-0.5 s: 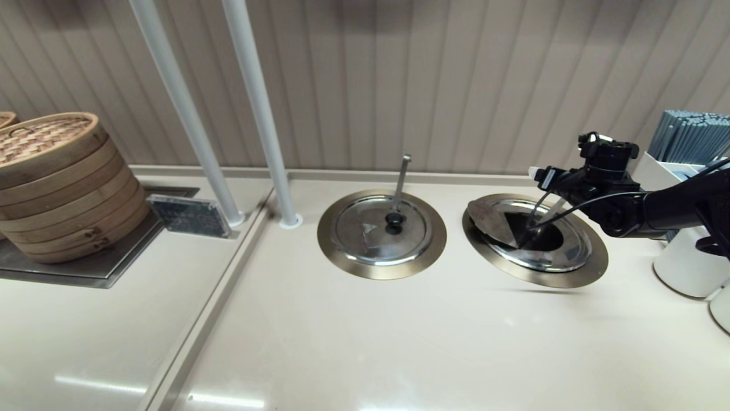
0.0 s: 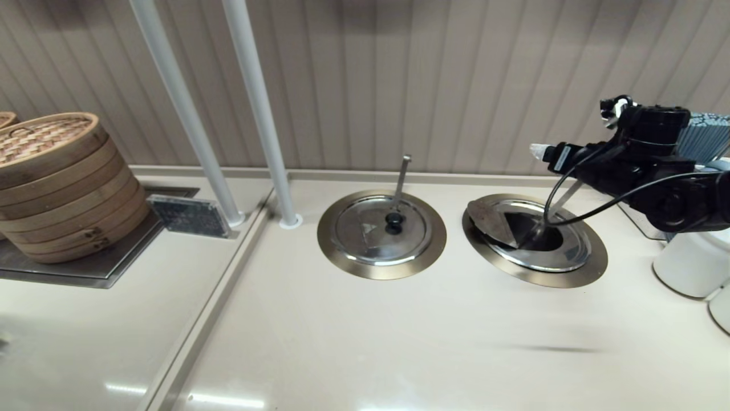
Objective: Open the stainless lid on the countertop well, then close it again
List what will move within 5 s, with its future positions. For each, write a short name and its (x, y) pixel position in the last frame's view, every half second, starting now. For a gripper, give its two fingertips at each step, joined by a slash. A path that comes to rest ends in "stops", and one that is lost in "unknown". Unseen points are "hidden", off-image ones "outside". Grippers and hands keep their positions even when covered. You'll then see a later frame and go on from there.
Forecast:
robot's right gripper: (532, 149)/(578, 161) (477, 211)/(528, 199) (463, 241)/(510, 222) (472, 234)/(517, 217) (480, 219)/(527, 204) (493, 205)/(543, 190) (513, 195)/(565, 180) (534, 194)/(588, 177) (543, 206)/(596, 187) (553, 195)/(609, 177) (558, 175)/(618, 159)

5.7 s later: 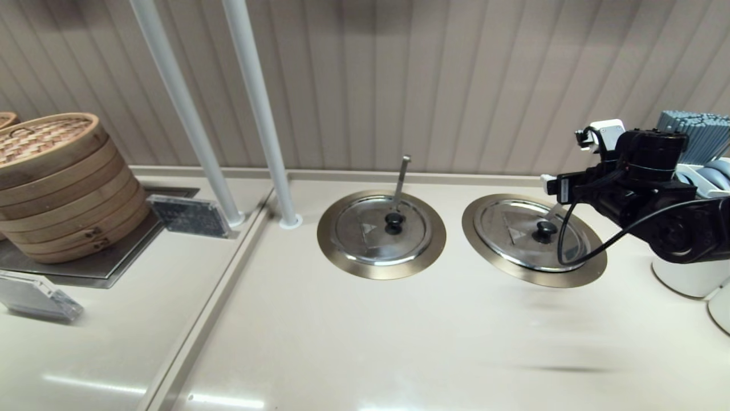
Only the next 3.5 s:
robot's right gripper: (544, 179)/(602, 172) (539, 184)/(589, 178) (559, 175)/(567, 174) (626, 199)/(627, 199) outside outside outside outside

